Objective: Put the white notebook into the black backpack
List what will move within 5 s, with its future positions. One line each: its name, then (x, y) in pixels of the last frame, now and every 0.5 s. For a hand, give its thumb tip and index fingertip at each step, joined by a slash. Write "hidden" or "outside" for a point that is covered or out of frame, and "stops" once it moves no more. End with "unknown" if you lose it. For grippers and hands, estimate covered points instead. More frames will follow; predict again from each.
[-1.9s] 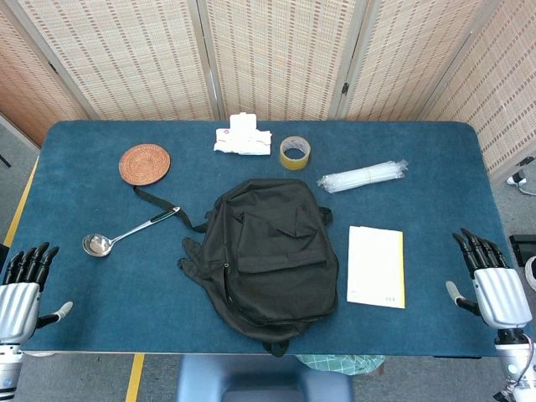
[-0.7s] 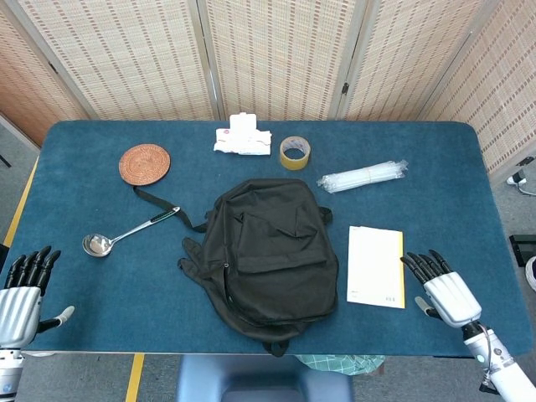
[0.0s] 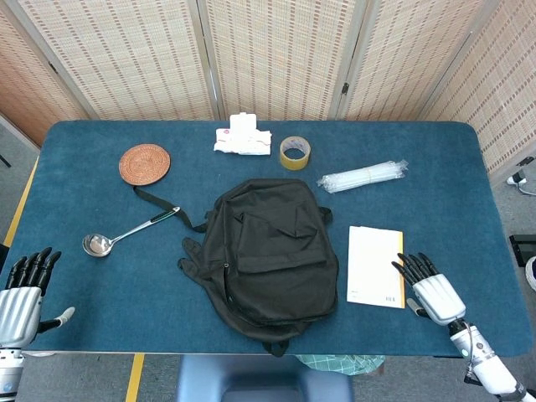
white notebook with yellow spine: (376, 267) (375, 266) (374, 265) (367, 257) (352, 245) (341, 237) (334, 230) (332, 227) (335, 226) (354, 222) (379, 234)
left robot hand: (74, 308)/(60, 252) (74, 309)/(60, 253) (75, 310)/(61, 254) (74, 310)/(60, 254) (73, 309)/(59, 253) (72, 308)/(59, 252) (73, 308)/(59, 252) (72, 308)/(59, 252) (74, 307)/(61, 251) (83, 300)/(76, 244) (123, 291)/(133, 235)
right robot hand: (408, 300)/(393, 262) (405, 298)/(389, 262) (403, 297)/(385, 263) (394, 290)/(378, 255) (371, 276)/(356, 242) (348, 267)/(332, 240) (347, 259)/(334, 236) (346, 254)/(340, 244) (349, 250)/(345, 246) (364, 243)/(360, 238) (403, 223)/(400, 214)

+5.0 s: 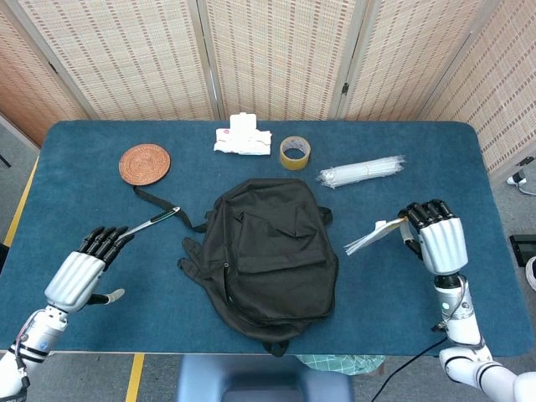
white notebook with yellow spine: (379, 234) (401, 206) (402, 201) (401, 203) (401, 203) (402, 205) (403, 207) (404, 208) (392, 215) (361, 241) (308, 275)
left robot hand: (123, 291)/(133, 235) (173, 310)/(200, 263) (223, 325)/(257, 286) (244, 323)/(275, 288) (258, 323)/(283, 287) (266, 316)/(283, 286) (266, 305)/(277, 287) (268, 300)/(273, 289) (261, 275)/(263, 263) (252, 238)/(253, 228) (253, 221)/(255, 211)
right robot hand: (403, 223)/(400, 214) (422, 211)/(418, 203) (423, 205)/(419, 197) (421, 205)/(418, 197) (421, 205)/(418, 197) (422, 206)/(419, 198) (424, 208)/(420, 200) (425, 208)/(423, 200) (419, 219)/(415, 210) (398, 246)/(394, 234) (344, 272)/(337, 260)

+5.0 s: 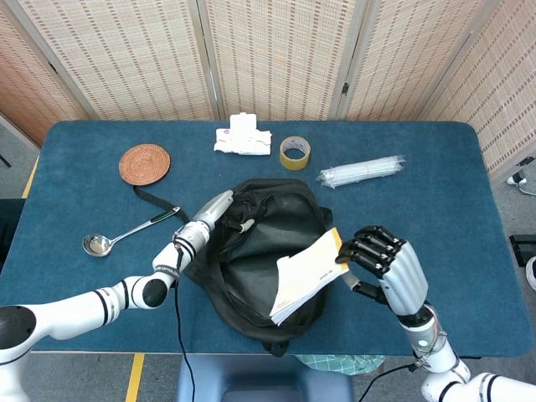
white notebook with yellow spine: (308, 275) (277, 283) (259, 285) (273, 299) (283, 287) (280, 265) (277, 254) (279, 249) (281, 253) (281, 253) hidden
left robot hand: (253, 221)/(255, 211) (252, 214)/(253, 205) (247, 212)/(250, 203) (244, 212)/(245, 203) (244, 214)/(246, 204) (243, 214)/(245, 205) (245, 215)/(246, 206) (246, 217)/(247, 207) (246, 218)/(248, 209) (248, 231)/(250, 204) (206, 225)/(210, 206)
right robot hand: (344, 272)/(337, 260) (302, 278)/(295, 270) (277, 282)/(271, 275) (294, 296)/(288, 290) (307, 293)/(300, 285) (305, 278)/(297, 271) (299, 269)/(290, 261) (302, 263)/(293, 254) (308, 264)/(288, 239) (351, 276)/(333, 243) (379, 277)/(368, 236)

